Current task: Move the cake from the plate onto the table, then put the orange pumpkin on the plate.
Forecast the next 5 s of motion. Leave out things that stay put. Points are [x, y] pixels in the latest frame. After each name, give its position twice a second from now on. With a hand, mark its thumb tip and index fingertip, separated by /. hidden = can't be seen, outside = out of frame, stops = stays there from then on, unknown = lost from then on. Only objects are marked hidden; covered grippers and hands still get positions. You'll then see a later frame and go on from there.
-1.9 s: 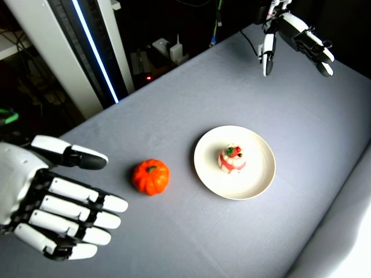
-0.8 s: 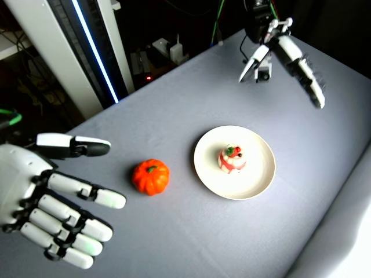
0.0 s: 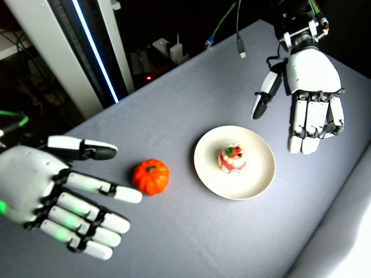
left robot hand: [115, 151]/[140, 197] [116, 152]/[144, 194] [118, 152]/[148, 191] stops
right robot hand: [255, 117]/[294, 151] [246, 125]/[271, 160] [241, 131]/[260, 168] [239, 129]/[255, 165] [235, 127]/[257, 165] [232, 133]/[256, 171] [228, 139]/[255, 178] [225, 144]/[253, 183] [226, 142]/[247, 181] [227, 146]/[237, 177] [226, 148]/[237, 177]

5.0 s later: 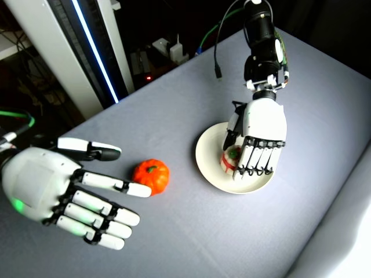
small red and white cake: [234, 159] [235, 153] [243, 141] [269, 115] [280, 95] [276, 89] stops
left robot hand: [119, 153]/[149, 192] [119, 155]/[149, 193] [118, 156]/[148, 193] [119, 154]/[150, 192] [120, 154]/[150, 192] [120, 154]/[149, 193] [119, 152]/[148, 195] [118, 153]/[148, 195] [123, 144]/[162, 181] [129, 153]/[174, 177] [133, 159]/[181, 175]
right robot hand: [226, 148]/[237, 178] [225, 146]/[238, 168] [231, 137]/[245, 154] [255, 114]/[271, 127] [265, 96]/[283, 106] [261, 88]/[280, 101] [258, 87]/[290, 105] [267, 78]/[317, 95] [273, 61]/[340, 69] [274, 55]/[327, 58] [271, 51]/[322, 54]

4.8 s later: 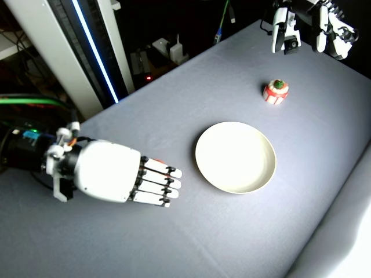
left robot hand: [132, 158]/[180, 174] [133, 160]/[182, 175] [133, 161]/[183, 174] [134, 163]/[177, 178] [136, 163]/[173, 179] [152, 152]/[185, 165] [181, 135]/[210, 146] [201, 128]/[227, 139] [215, 124]/[241, 132] [226, 121]/[252, 126] [229, 123]/[257, 128]
right robot hand: [275, 51]/[320, 50] [266, 51]/[326, 59] [264, 54]/[328, 64] [266, 54]/[328, 65] [268, 54]/[329, 65] [266, 61]/[322, 71] [258, 72]/[307, 79] [255, 74]/[305, 77] [258, 70]/[316, 75] [262, 67]/[327, 73] [264, 64]/[333, 69]

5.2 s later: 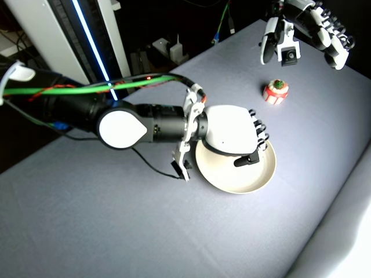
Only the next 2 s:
orange pumpkin: hidden [237, 141] [241, 148] [240, 163] [239, 164]
left robot hand: [231, 124]/[259, 129] [231, 124]/[262, 127] [231, 121]/[273, 118] [224, 109]/[266, 103] [207, 121]/[260, 118]

